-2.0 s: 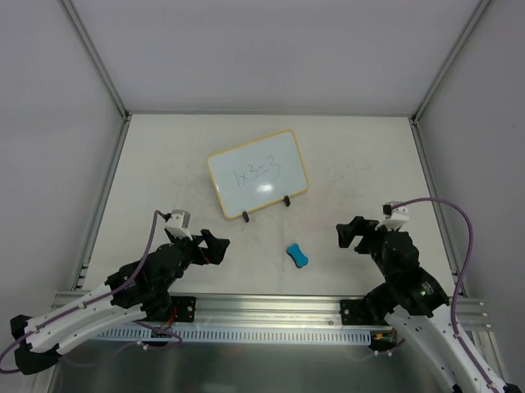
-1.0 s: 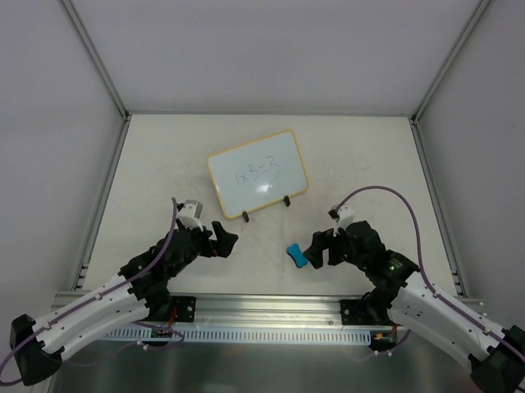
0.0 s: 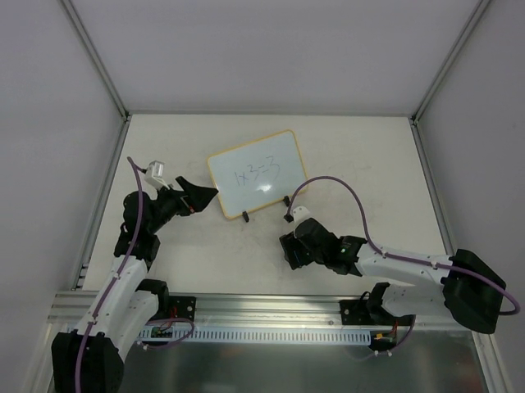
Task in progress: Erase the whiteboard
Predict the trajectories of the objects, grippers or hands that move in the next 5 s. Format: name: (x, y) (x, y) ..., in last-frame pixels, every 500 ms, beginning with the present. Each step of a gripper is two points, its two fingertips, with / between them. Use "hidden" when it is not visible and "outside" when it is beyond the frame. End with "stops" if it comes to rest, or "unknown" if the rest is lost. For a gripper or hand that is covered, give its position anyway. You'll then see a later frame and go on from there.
blue bone-shaped eraser: hidden hidden hidden (290, 247) (277, 212) (263, 186) (263, 182) (260, 179) (258, 178) (257, 177) (249, 182)
robot's left gripper: (200, 192)/(216, 189) (197, 189)/(212, 185) (195, 188)/(209, 184) (193, 189)/(208, 183) (199, 194)/(210, 186) (209, 176)/(217, 172) (221, 177)/(228, 177) (227, 177)/(230, 179) (227, 178)/(231, 179) (230, 183)/(231, 183) (230, 184)/(231, 184)
robot's right gripper: (286, 256)/(301, 247) (289, 256)/(304, 247) (292, 258)/(302, 252) (292, 255)/(299, 251) (274, 213)/(282, 210) (263, 187)/(270, 184) (264, 183)/(270, 180) (258, 181)/(265, 178) (256, 181)/(263, 178) (255, 179)/(262, 176) (246, 186)/(253, 183)

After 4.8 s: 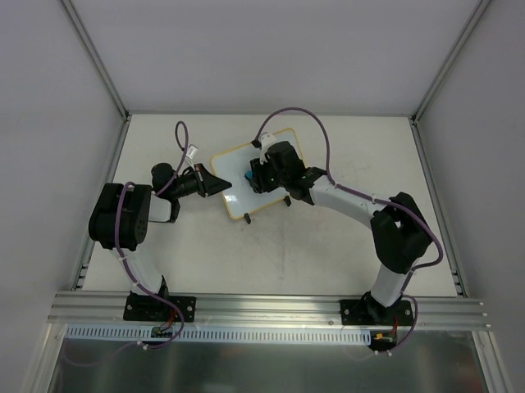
blue bone-shaped eraser: (253, 181) (244, 183) (240, 174) (238, 175) (242, 183) (247, 191) (242, 185) (258, 178) (280, 172) (291, 170) (263, 184)
robot's right gripper: (252, 183)/(258, 179) (242, 184)/(249, 180) (239, 173)/(246, 169) (237, 176)/(243, 172) (243, 187)/(250, 183) (246, 193)/(253, 190) (239, 184)/(246, 181) (253, 182)/(260, 179) (280, 173)/(287, 172) (289, 172)/(296, 171) (261, 186)/(268, 184)

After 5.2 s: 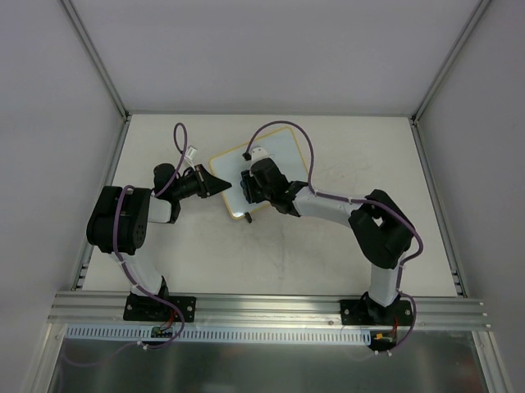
blue bone-shaped eraser: (249, 191) (248, 184) (281, 161) (286, 160) (252, 176) (236, 183) (263, 166) (281, 155) (240, 176) (255, 172) (274, 187)
robot's right gripper: (246, 191)/(253, 189) (247, 186)/(253, 183) (279, 163)/(285, 162) (283, 162)/(290, 161) (251, 178)/(257, 175) (236, 185)/(242, 181) (266, 159)/(273, 158) (277, 157)/(284, 156) (238, 178)/(245, 175) (251, 175)/(258, 173) (277, 172)/(284, 171)

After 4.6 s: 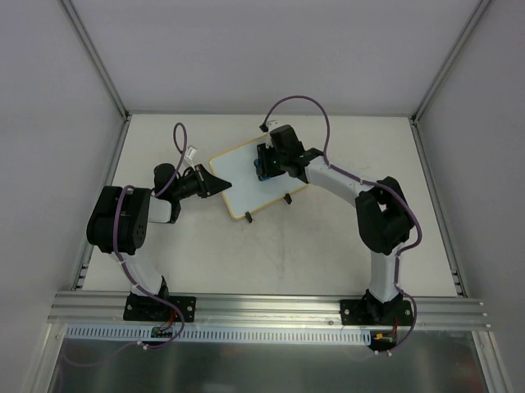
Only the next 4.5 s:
blue bone-shaped eraser: (262, 170) (277, 191) (292, 212) (301, 251) stops
robot's left gripper: (229, 184)/(229, 184) (229, 184)/(230, 184) (228, 183)/(229, 183) (223, 183)/(227, 181) (221, 184)/(226, 182) (219, 186)/(225, 185) (205, 187)/(214, 185) (180, 207)/(201, 207) (188, 223)/(207, 223) (188, 223)/(207, 223)
robot's right gripper: (260, 171)/(267, 169) (279, 176)/(286, 174) (290, 209)/(297, 207) (296, 253)/(315, 246) (295, 253)/(316, 245) (293, 251)/(315, 243) (291, 248)/(316, 240) (303, 242)/(328, 234) (313, 245)/(337, 237) (313, 244)/(338, 237)

